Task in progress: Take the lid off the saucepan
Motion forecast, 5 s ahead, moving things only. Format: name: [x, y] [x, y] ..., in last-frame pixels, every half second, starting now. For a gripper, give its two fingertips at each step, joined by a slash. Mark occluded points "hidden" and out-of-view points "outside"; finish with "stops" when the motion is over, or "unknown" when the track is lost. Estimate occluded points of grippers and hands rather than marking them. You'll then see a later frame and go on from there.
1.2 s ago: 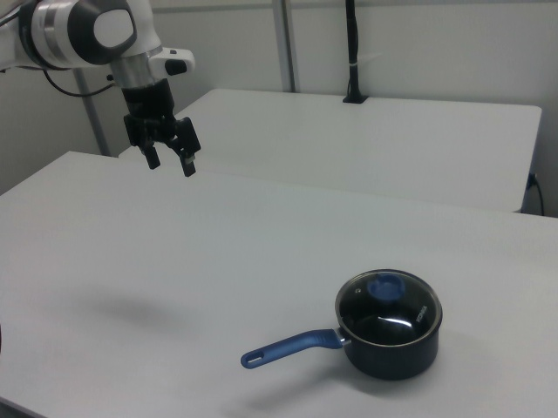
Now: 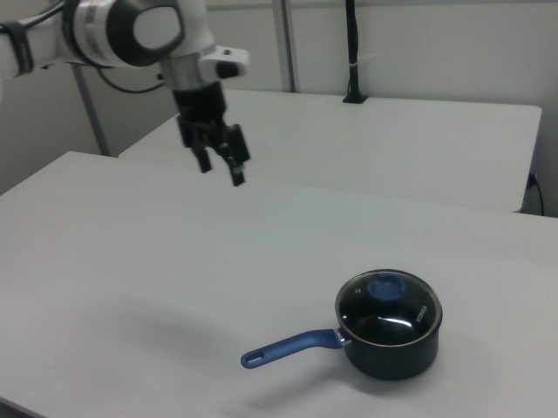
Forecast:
glass lid with blue knob: [389, 307] [389, 307] [389, 307] [389, 307] [389, 307] [389, 307] [388, 307] [386, 307] [330, 276] [263, 240] [227, 274]
gripper: [239, 184]/[209, 172] [329, 222]/[298, 205] [375, 265]/[336, 247] [394, 293]/[355, 273] [402, 304]/[364, 281] [408, 297]/[375, 275] [408, 299]/[374, 278] [401, 303]/[376, 288] [372, 271]/[346, 258] [276, 233]/[254, 226] [228, 275]/[208, 271]

